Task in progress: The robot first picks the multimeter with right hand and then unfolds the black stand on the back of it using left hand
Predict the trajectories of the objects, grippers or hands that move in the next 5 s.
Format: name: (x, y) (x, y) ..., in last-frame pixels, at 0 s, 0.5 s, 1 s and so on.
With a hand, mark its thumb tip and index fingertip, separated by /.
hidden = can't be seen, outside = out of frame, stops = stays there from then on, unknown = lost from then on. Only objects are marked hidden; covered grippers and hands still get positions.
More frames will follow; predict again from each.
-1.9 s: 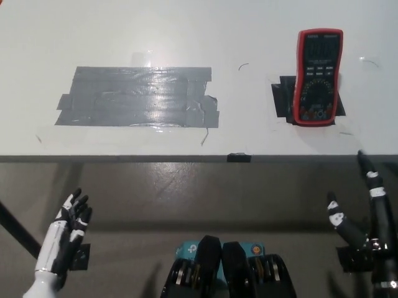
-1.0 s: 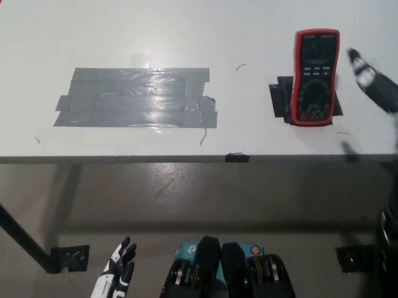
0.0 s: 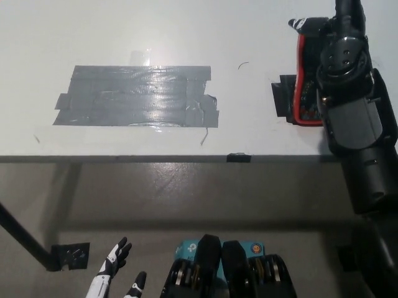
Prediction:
red multimeter with black stand: (318, 76) (318, 76) (317, 76) (315, 74) (313, 74) (313, 75) (306, 63) (301, 51) (308, 84) (308, 104) (305, 95)
left robot hand: (143, 273)/(129, 244) (147, 277)/(133, 247) (150, 277)/(137, 247) (151, 276)/(139, 245) (153, 271)/(140, 240) (152, 265)/(140, 235) (152, 261)/(139, 231) (152, 258)/(138, 225) (151, 231)/(137, 186) (141, 187)/(139, 119) (130, 156)/(147, 63)
right robot hand: (290, 23)/(340, 0) (291, 39)/(339, 3) (293, 51)/(338, 13) (289, 52)/(335, 14) (289, 50)/(335, 17) (298, 45)/(345, 29) (306, 27)/(342, 31) (320, 12)/(333, 29) (337, 49)/(330, 62) (344, 70)/(328, 73) (355, 50)/(323, 31)

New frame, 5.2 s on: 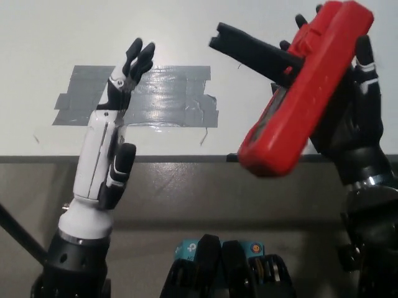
red multimeter with black stand: (306, 89) (305, 122) (307, 130) (303, 135) (304, 146) (304, 147) (306, 146) (314, 143) (321, 140) (324, 134) (333, 123)
left robot hand: (128, 147)/(152, 45) (155, 161)/(185, 44) (146, 240)/(152, 45) (169, 214)/(172, 44) (176, 209)/(180, 45) (192, 220)/(198, 52) (199, 228)/(208, 57) (194, 230)/(197, 58) (185, 233)/(180, 49) (218, 263)/(211, 73) (236, 292)/(260, 120)
right robot hand: (363, 38)/(320, 7) (368, 66)/(305, 21) (368, 75)/(307, 34) (363, 79)/(300, 36) (363, 88)/(297, 37) (365, 88)/(297, 36) (366, 85)/(297, 33) (371, 78)/(299, 25) (377, 73)/(303, 19) (380, 66)/(306, 12) (388, 54)/(317, 4)

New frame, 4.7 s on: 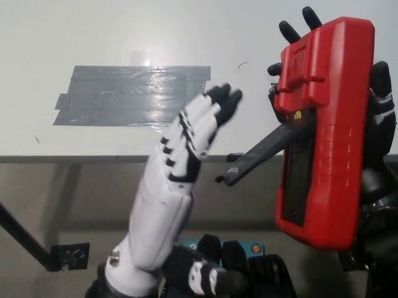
red multimeter with black stand: (325, 132) (338, 116) (347, 102) (345, 100) (349, 102) (350, 100) (348, 98) (345, 86) (344, 83) (333, 91) (323, 74)
left robot hand: (244, 284)/(239, 92) (230, 297)/(274, 139) (218, 297)/(257, 151) (210, 297)/(244, 154) (228, 297)/(250, 166) (253, 297)/(273, 180) (262, 297)/(285, 193) (248, 297)/(269, 193) (205, 297)/(225, 197) (186, 297)/(203, 202) (183, 297)/(198, 202)
right robot hand: (381, 63)/(307, 9) (393, 48)/(323, 0) (397, 37)/(333, 0) (397, 34)/(333, 0) (397, 41)/(350, 0) (397, 41)/(356, 0) (397, 39)/(356, 0) (397, 32)/(355, 0) (380, 24)/(355, 20) (338, 45)/(350, 47) (321, 34)/(345, 26)

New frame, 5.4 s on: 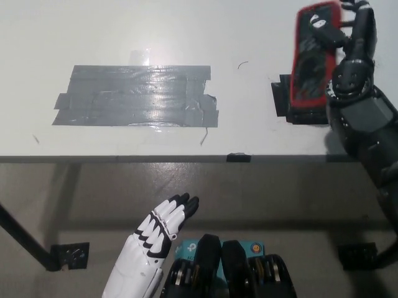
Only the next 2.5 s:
red multimeter with black stand: (316, 55) (297, 84) stops
left robot hand: (183, 297)/(197, 202) (182, 297)/(193, 196) (187, 297)/(191, 190) (198, 273)/(190, 165) (195, 225)/(183, 133) (186, 210)/(173, 129)
right robot hand: (313, 17)/(341, 0) (305, 3)/(336, 0) (307, 1)/(338, 0) (297, 0)/(345, 0) (289, 51)/(345, 24) (302, 127)/(345, 60)

